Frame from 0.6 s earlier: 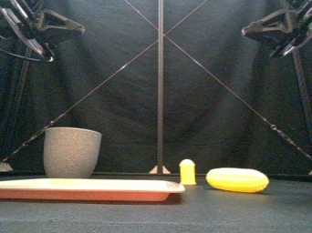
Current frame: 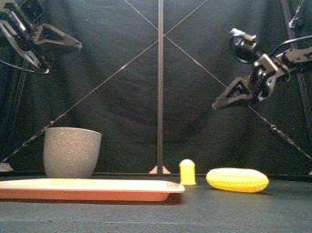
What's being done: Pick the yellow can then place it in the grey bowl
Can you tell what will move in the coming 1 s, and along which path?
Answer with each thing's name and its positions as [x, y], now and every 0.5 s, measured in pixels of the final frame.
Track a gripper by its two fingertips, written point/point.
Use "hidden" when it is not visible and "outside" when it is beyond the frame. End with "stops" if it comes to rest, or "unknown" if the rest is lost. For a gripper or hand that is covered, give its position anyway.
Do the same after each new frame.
right gripper: [213, 106]/[214, 108] [194, 138]/[199, 143] [184, 162]/[189, 163]

